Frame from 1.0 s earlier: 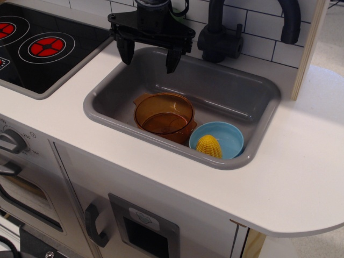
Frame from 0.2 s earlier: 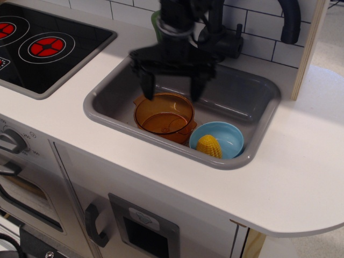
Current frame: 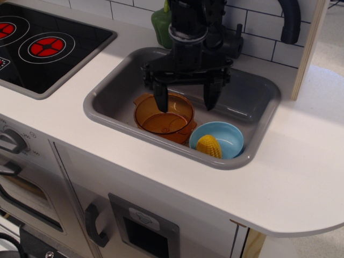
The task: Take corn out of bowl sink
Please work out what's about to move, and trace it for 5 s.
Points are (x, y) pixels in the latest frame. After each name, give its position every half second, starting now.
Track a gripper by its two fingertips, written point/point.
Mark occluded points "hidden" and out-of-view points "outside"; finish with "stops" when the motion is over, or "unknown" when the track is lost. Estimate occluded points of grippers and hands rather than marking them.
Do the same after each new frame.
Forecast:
yellow toy corn: (209, 149) (209, 149) (209, 149) (209, 149) (214, 147) (216, 147) (213, 129) (209, 107) (206, 85) (194, 89) (185, 99)
black robot gripper: (164, 112)/(209, 110) (186, 134)/(230, 125) (192, 145)/(234, 133) (197, 153)/(237, 141) (206, 155)/(233, 147) (209, 156)/(231, 150) (207, 138)/(228, 131) (205, 115)/(225, 107) (203, 92)/(221, 83) (192, 96)/(209, 88) (189, 98)/(212, 89)

